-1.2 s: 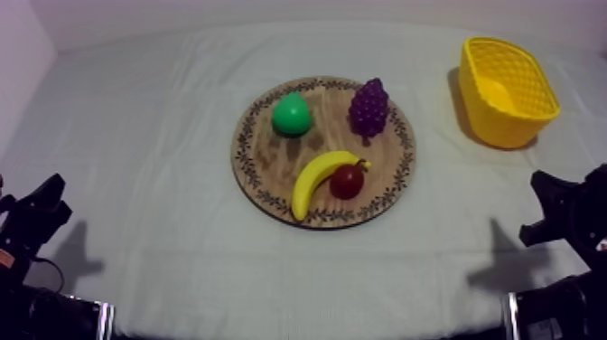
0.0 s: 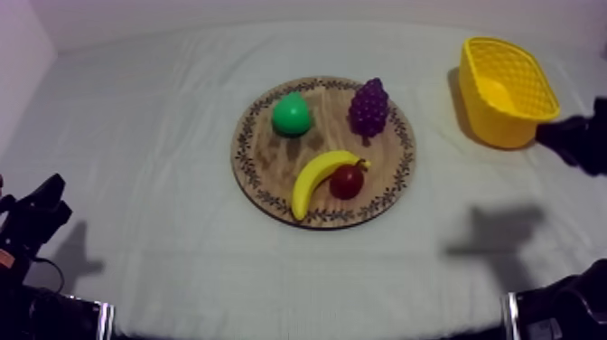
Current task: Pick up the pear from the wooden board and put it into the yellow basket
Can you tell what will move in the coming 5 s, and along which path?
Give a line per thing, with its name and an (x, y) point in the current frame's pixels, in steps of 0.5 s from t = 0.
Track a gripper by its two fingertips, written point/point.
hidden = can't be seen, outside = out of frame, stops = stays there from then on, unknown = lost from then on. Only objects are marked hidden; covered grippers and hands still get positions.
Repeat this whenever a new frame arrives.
green toy pear: (292, 115) (292, 115) (292, 115) (292, 115) (292, 115) (293, 115) (296, 107) (316, 68) (405, 26) (492, 10) (519, 47)
robot's right gripper: (537, 134)/(537, 134) (469, 33)/(469, 33) (348, 29)/(349, 29) (279, 49)/(311, 43) (270, 78)/(327, 62) (271, 117)/(321, 100) (275, 121)/(310, 107) (285, 68)/(326, 56) (362, 12)/(405, 6) (474, 8)/(510, 11) (491, 50)/(525, 52)

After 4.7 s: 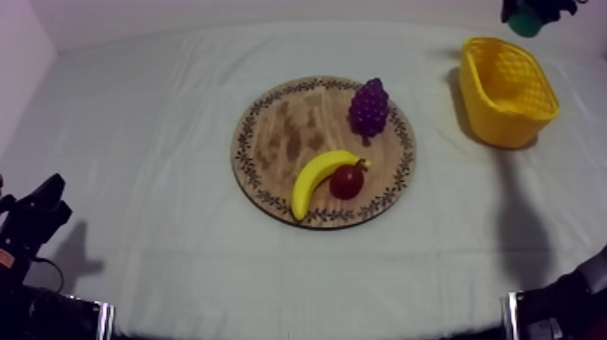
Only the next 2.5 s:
green toy pear: (526, 19) (514, 66) (491, 93) (490, 90) stops
robot's right gripper: (498, 20)/(533, 24) (487, 71)/(521, 72) (489, 65)/(536, 69) (518, 3)/(551, 10) (530, 31)/(537, 33) (550, 141)/(550, 141)

